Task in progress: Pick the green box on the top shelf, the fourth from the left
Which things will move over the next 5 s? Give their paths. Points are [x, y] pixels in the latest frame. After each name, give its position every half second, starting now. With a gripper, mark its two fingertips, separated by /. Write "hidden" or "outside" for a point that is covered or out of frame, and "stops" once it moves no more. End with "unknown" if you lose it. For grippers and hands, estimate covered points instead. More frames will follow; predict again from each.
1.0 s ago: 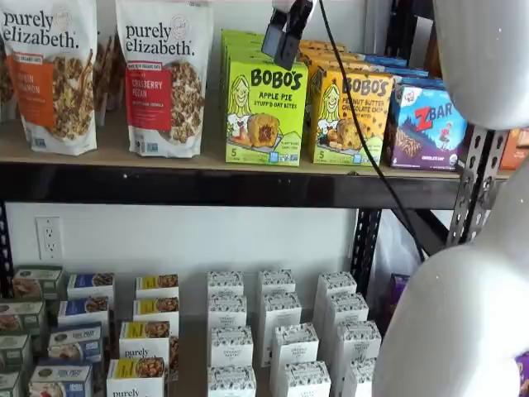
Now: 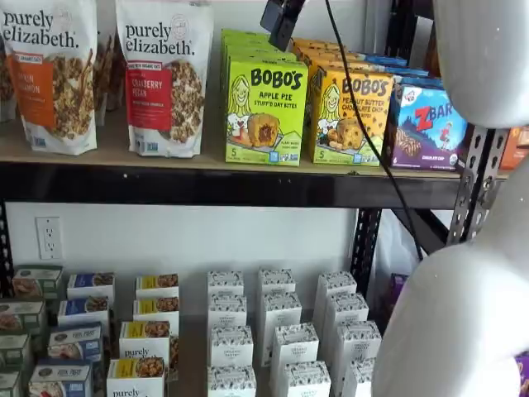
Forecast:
white gripper with black fingers: [278, 48]/[268, 28] [277, 57]/[268, 38] [277, 65]/[268, 47] [278, 76]/[268, 58] [277, 86]/[268, 64] [274, 92]/[267, 68] [272, 98]/[265, 72] [270, 99]/[265, 74] [268, 99]/[264, 77] [267, 99]/[264, 83] [266, 99]/[264, 88]

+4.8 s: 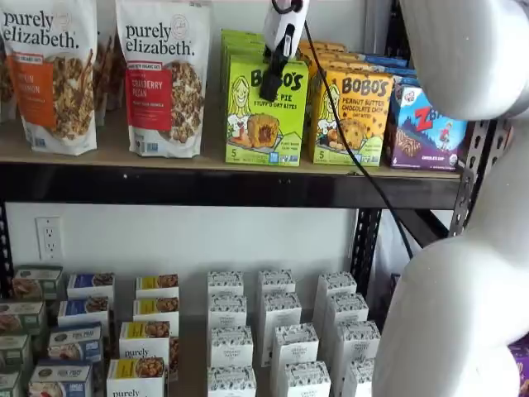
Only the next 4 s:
green Bobo's apple pie box: [266, 111] [265, 111] [266, 109] [272, 113] [280, 117] [287, 116] [293, 116] [303, 118] [317, 127]
white gripper with black fingers: [267, 99]/[264, 88] [265, 98]/[264, 88] [267, 97]/[264, 86] [273, 99]/[270, 88] [280, 103]/[276, 91] [287, 102]/[283, 90] [293, 102]/[289, 90] [304, 104]/[299, 92] [318, 112]/[313, 99]

